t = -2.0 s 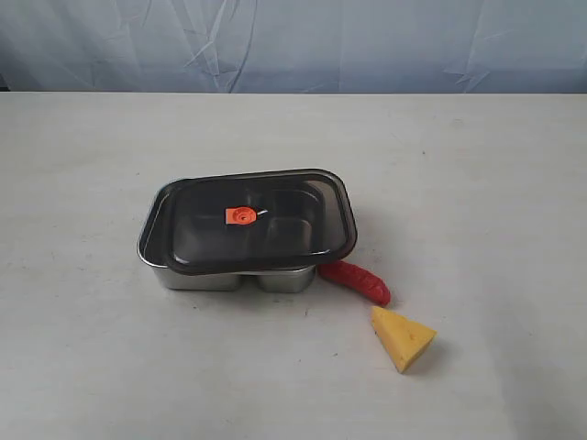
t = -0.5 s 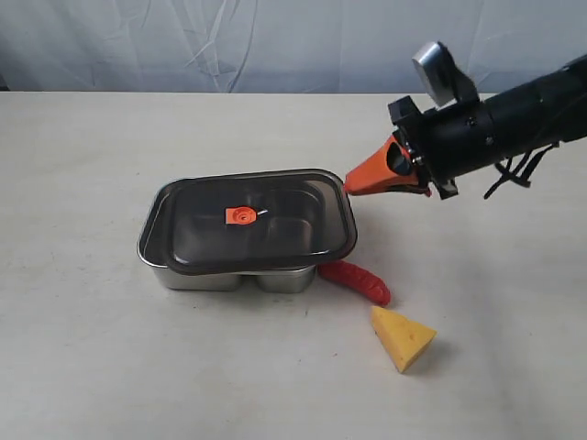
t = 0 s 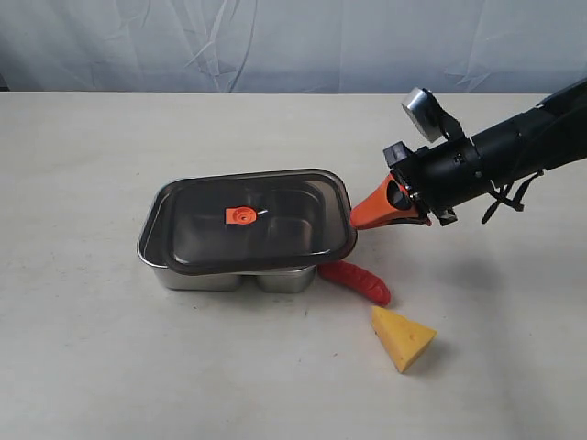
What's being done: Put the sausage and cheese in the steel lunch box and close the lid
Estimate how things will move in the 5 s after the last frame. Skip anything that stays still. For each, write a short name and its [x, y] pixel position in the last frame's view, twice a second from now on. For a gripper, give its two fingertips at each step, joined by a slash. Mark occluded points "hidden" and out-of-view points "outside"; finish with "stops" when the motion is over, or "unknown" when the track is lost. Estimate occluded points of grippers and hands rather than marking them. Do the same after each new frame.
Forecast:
transparent lid with orange valve: [260, 221] [260, 221] [260, 221] [260, 221] [248, 221] [231, 178] [348, 92] [523, 189] [514, 260] [505, 277] [505, 277]
robot's right gripper: [354, 220]/[354, 220] [357, 220]/[363, 224] [349, 210]/[379, 227] [318, 214]/[350, 228] [325, 216]/[335, 221] [319, 164]/[324, 166] [443, 53]/[451, 49] [571, 195]/[573, 186] [506, 298]/[511, 291] [422, 294]/[456, 269] [369, 263]/[401, 243]

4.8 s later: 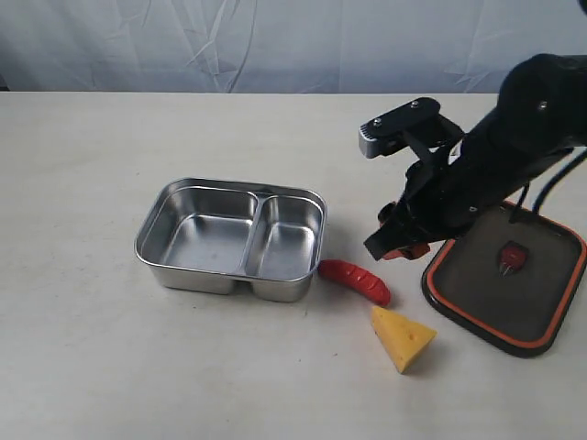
red sausage: [356, 280] [356, 280] [357, 278] [337, 221] [242, 199] [196, 213] [191, 222] [191, 235] [191, 251] stops
robot's right gripper: [380, 251]/[414, 229] [357, 290]/[384, 265] [353, 291]/[370, 273] [327, 232]/[349, 218] [240, 205]/[264, 191] [185, 226]/[207, 211] [188, 236]/[210, 221] [191, 245]/[224, 225] [303, 213]/[313, 205] [413, 311]/[440, 287] [381, 349]/[428, 309]

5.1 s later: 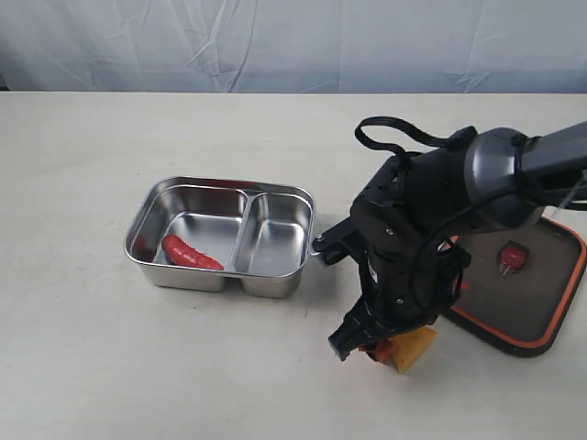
transparent lid with orange valve: [505, 277] [505, 277] [505, 277] [505, 277] [505, 277] [505, 277] [505, 277] [513, 247] [521, 217] [411, 194] [320, 172]
yellow cheese wedge: [404, 339] [408, 317] [332, 238] [283, 224] [279, 234] [277, 240] stops
robot's right gripper: [382, 355]/[428, 317] [403, 357]/[430, 332] [286, 214]/[317, 197] [257, 225]/[286, 211] [244, 232]/[300, 206] [389, 216]/[436, 194] [400, 289]/[443, 272] [415, 300]/[426, 296] [427, 222]/[442, 218] [346, 215]/[359, 212] [260, 174]/[269, 170]

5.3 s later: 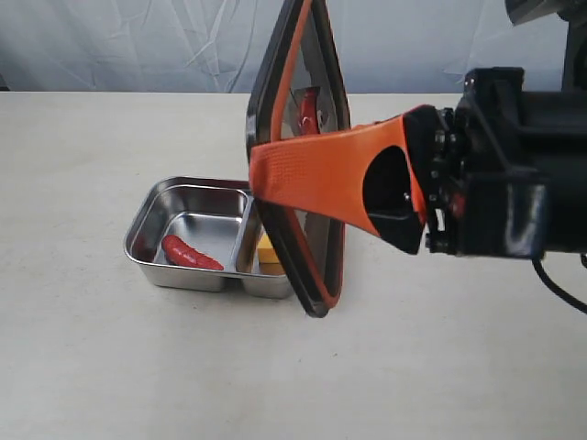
transparent lid with orange valve: [299, 142] [235, 131] [191, 118] [190, 105] [205, 91] [210, 79] [214, 67] [206, 68] [181, 88] [189, 104] [204, 117]
robot's left gripper: outside outside outside outside outside/[13, 303] outside/[0, 209] [60, 138]/[95, 169] [83, 114]/[106, 144] [141, 132]/[172, 159] [159, 151]/[169, 165] [109, 135]/[120, 153]
robot's right gripper: [256, 168]/[265, 164] [201, 162]/[211, 161] [147, 136]/[155, 133] [145, 123]/[154, 124] [131, 22]/[143, 30] outside/[160, 9] [152, 1]/[155, 4] [152, 6]/[156, 9] [106, 38]/[111, 41] [90, 72]/[96, 73] [118, 208]/[177, 198]

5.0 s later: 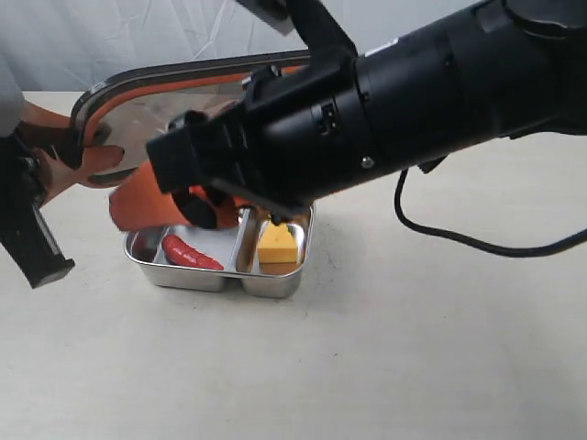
transparent lid with orange valve: [204, 117] [129, 127] [80, 155] [89, 248] [96, 224] [103, 200] [103, 197] [123, 197] [215, 197] [248, 153] [232, 110]
robot's left gripper: [109, 135]/[120, 153] [23, 126]/[33, 147] outside outside outside outside outside outside/[1, 284] outside outside outside
robot's right gripper: [118, 208]/[177, 198] [277, 238]/[327, 222] [307, 132]/[321, 146] [284, 145]/[301, 174] [234, 164]/[255, 197] [179, 137]/[201, 178] [165, 143]/[174, 159] [192, 136]/[202, 149] [253, 145]/[262, 154] [276, 126]/[286, 135] [279, 57]/[290, 70]

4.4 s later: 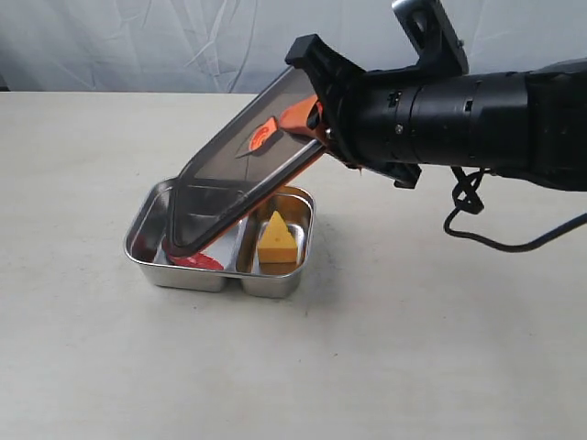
transparent lid with orange valve: [251, 161] [236, 119] [217, 89] [185, 113] [193, 127] [212, 132] [225, 129] [238, 127] [227, 165] [217, 180] [209, 193]
robot's right gripper: [284, 120]/[293, 130] [276, 82]/[287, 94] [254, 43]/[265, 57] [217, 60]/[230, 72] [224, 74]/[238, 84] [236, 89]/[250, 97] [204, 61]/[216, 71] [275, 118]/[279, 129] [249, 171]/[254, 181] [243, 190]/[248, 198] [239, 196]/[246, 205]

